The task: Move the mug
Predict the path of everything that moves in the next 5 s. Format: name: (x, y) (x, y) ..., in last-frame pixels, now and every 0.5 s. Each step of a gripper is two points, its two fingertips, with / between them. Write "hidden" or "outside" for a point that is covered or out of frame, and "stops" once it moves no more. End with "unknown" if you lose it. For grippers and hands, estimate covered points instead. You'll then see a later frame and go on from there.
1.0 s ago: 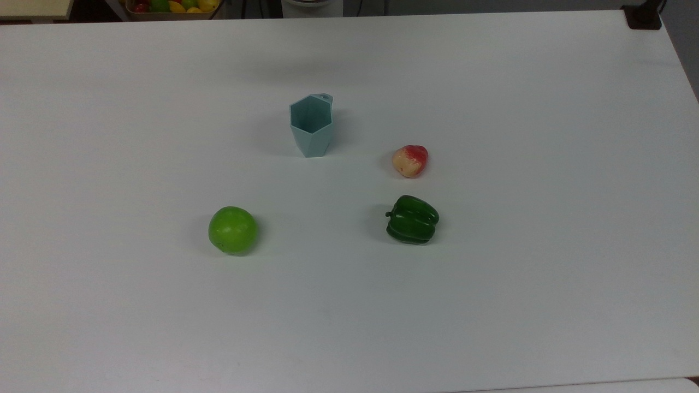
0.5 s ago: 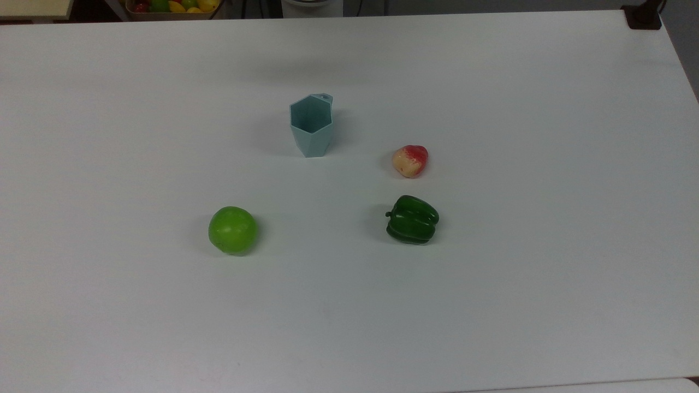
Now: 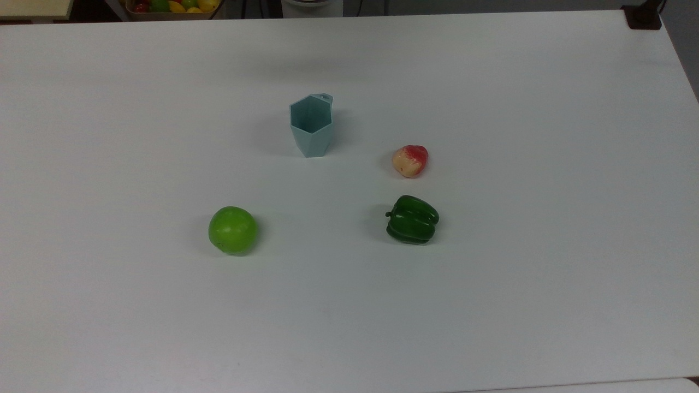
light blue hexagonal mug: (312, 124) (312, 124) (312, 124) (312, 124) (312, 124) (312, 124) (312, 125) (311, 125) (310, 126) (309, 126) (329, 104)
gripper: outside outside (234, 5)/(285, 15) (281, 46)/(327, 59) (298, 74)/(341, 89) (305, 91)/(342, 108) (311, 98)/(340, 111) (315, 102)/(334, 111) (319, 104)/(331, 110) (318, 103)/(330, 108) (332, 82)/(346, 86)

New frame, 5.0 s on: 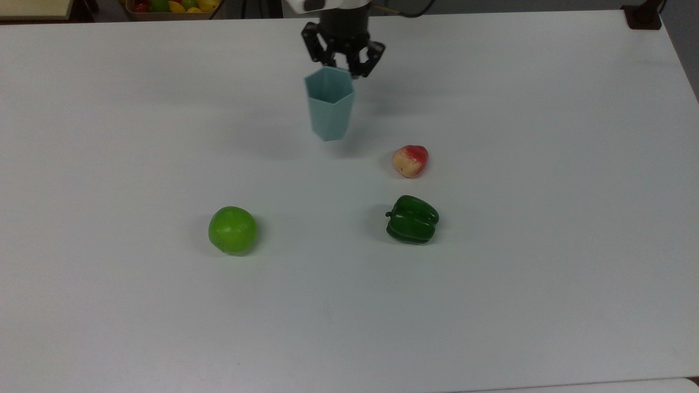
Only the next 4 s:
light blue hexagonal mug: (330, 103) (398, 77) (419, 91) (429, 109) stops
gripper: (335, 81)/(349, 85) (393, 55)/(407, 58) (413, 66)/(426, 68) (422, 90)/(437, 92) (414, 84)/(452, 89) (389, 53)/(436, 63) (273, 19)/(327, 33) outside/(256, 8) unknown

